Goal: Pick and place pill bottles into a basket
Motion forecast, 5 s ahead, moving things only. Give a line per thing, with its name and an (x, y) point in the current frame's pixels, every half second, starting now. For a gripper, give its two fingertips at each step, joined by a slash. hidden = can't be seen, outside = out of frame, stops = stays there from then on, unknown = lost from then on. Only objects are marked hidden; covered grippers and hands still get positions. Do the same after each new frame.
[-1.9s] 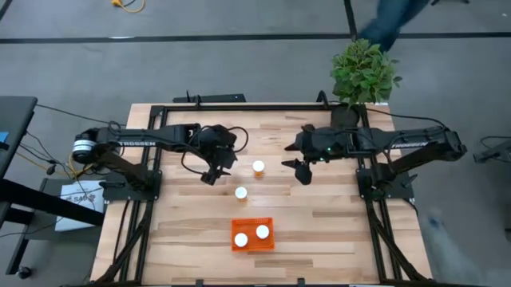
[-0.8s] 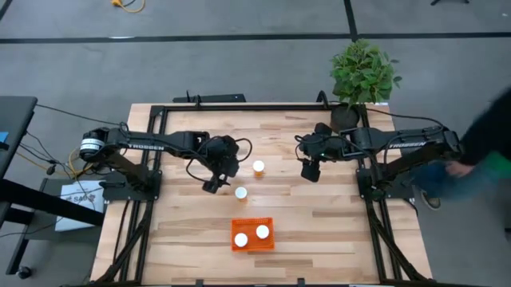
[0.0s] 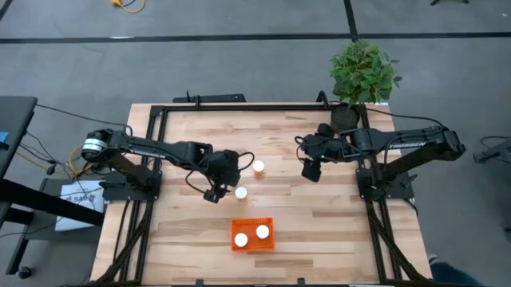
robot's left gripper: (237, 178)/(231, 191) (242, 180)/(235, 194) (244, 180)/(236, 195) (244, 184)/(236, 199) (246, 186)/(238, 200) (246, 188)/(238, 201) (246, 187)/(238, 200) (247, 188)/(238, 201) stops

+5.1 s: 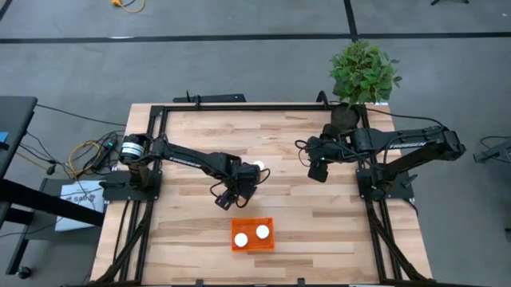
orange pill bottle with white cap: (241, 195) hidden hidden hidden (245, 217) hidden hidden hidden hidden hidden hidden
robot's left gripper: (245, 191)/(238, 199) (242, 189)/(235, 198) (229, 195)/(222, 205) (227, 197)/(222, 208) (240, 207)/(235, 220) (254, 225)/(249, 238) (256, 237)/(250, 249) (256, 235)/(251, 247) (256, 233)/(251, 245) (258, 233)/(253, 245) (260, 236)/(254, 247)
robot's right gripper: (309, 159)/(313, 147) (314, 160)/(318, 147) (317, 161)/(321, 148) (299, 180)/(300, 166) (305, 208)/(300, 193) (310, 214)/(306, 199) stops

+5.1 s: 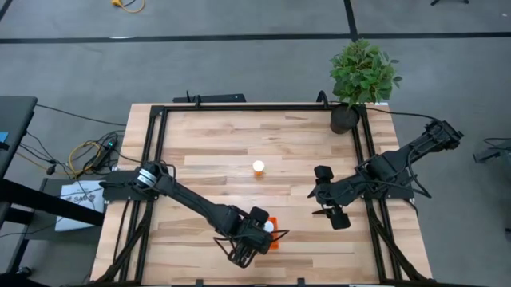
robot's left gripper: (260, 236)/(254, 247) (260, 234)/(254, 247) (259, 216)/(253, 228) (237, 204)/(232, 217) (225, 179)/(223, 193) (215, 166)/(214, 179) (218, 152)/(219, 164) stops
robot's right gripper: (313, 213)/(308, 198) (313, 213)/(308, 198) (311, 213)/(308, 199) (298, 188)/(299, 174) (281, 162)/(285, 149) (263, 160)/(267, 148) (264, 167)/(264, 155) (263, 167)/(263, 155) (261, 173)/(258, 157) stops

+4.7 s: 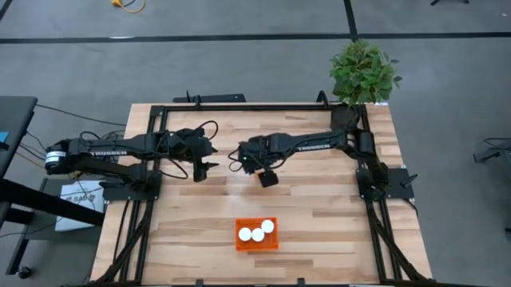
robot's right gripper: (260, 173)/(256, 158) (260, 173)/(255, 158) (260, 173)/(255, 159) (260, 175)/(255, 161) (260, 174)/(255, 162) (259, 173)/(256, 163) (259, 172)/(256, 162) (259, 174)/(255, 164) (257, 190)/(252, 180) (260, 211)/(254, 200) (260, 224)/(254, 212)

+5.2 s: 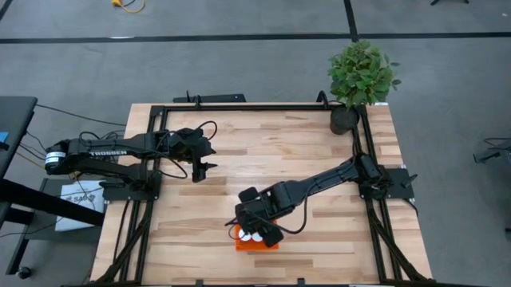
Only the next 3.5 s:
robot's left gripper: (216, 153)/(218, 165) (216, 153)/(217, 165) (216, 154)/(217, 165) (216, 154)/(217, 165) (216, 154)/(217, 165) (216, 154)/(217, 165) (223, 150)/(223, 162) (197, 139)/(197, 152)
robot's right gripper: (255, 228)/(249, 217) (254, 228)/(248, 218) (253, 229)/(247, 218) (254, 232)/(247, 221) (254, 233)/(246, 221) (254, 230)/(246, 219) (254, 202)/(250, 188) (255, 174)/(255, 156)

